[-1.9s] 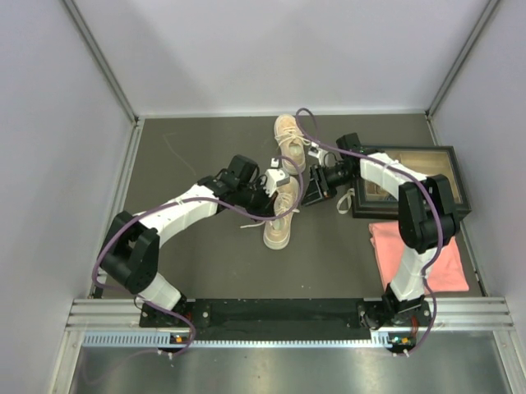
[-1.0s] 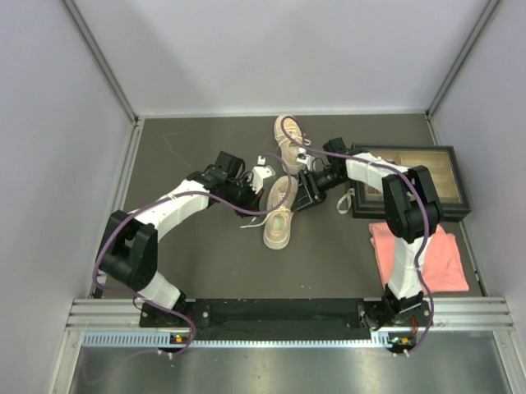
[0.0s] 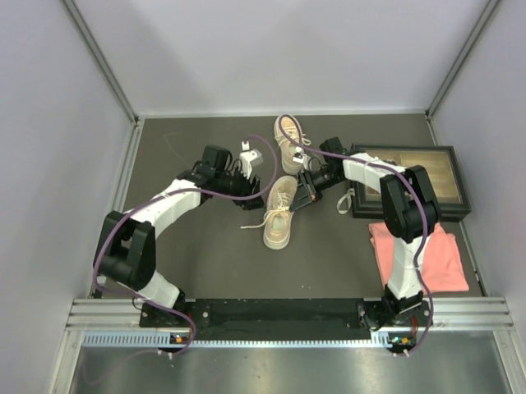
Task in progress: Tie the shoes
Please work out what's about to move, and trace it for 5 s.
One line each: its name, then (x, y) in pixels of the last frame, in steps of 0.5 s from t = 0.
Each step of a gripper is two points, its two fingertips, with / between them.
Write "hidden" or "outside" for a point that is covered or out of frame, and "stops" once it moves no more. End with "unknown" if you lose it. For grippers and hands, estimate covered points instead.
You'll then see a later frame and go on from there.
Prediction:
robot's left gripper: (260, 199)/(267, 206) (274, 195)/(283, 200) (282, 196)/(286, 197) (285, 196)/(285, 196) (277, 192)/(277, 192) (274, 191)/(274, 191) (264, 182)/(270, 184) (277, 191)/(283, 193) (282, 189)/(282, 189) (280, 187)/(280, 187) (272, 180)/(275, 181)

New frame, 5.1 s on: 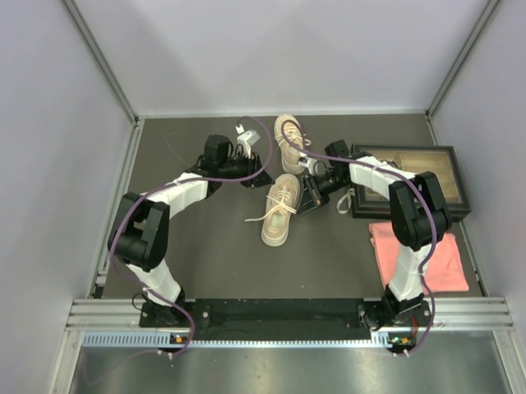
robot's left gripper: (272, 181)/(275, 182) (281, 193)/(283, 194) (284, 195)/(286, 196) (285, 198)/(286, 198) (286, 193)/(286, 193) (284, 191)/(285, 191) (283, 194)/(284, 195) (285, 194)/(286, 195) (286, 195)/(287, 195) (286, 196)/(286, 196) (282, 189)/(282, 189)

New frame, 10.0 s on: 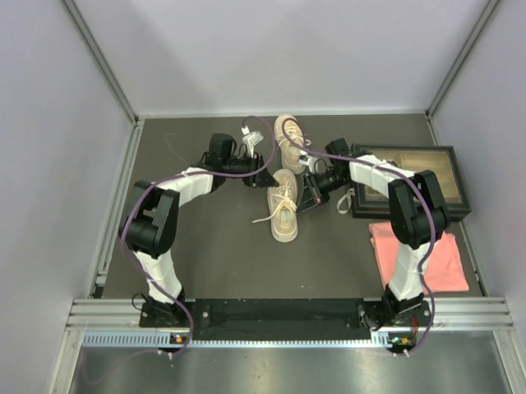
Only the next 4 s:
robot's left gripper: (276, 183)/(279, 184) (284, 182)/(289, 184) (287, 185)/(290, 186) (289, 184)/(289, 184) (289, 178)/(289, 178) (286, 177)/(286, 177) (268, 176)/(277, 179) (217, 154)/(236, 155) (191, 204)/(215, 206)
robot's right gripper: (297, 212)/(297, 212) (297, 212)/(297, 212) (297, 212)/(297, 212) (298, 212)/(298, 212) (298, 212)/(298, 212) (298, 213)/(298, 213) (297, 208)/(301, 208) (324, 183)/(336, 180) (342, 214)/(360, 204)

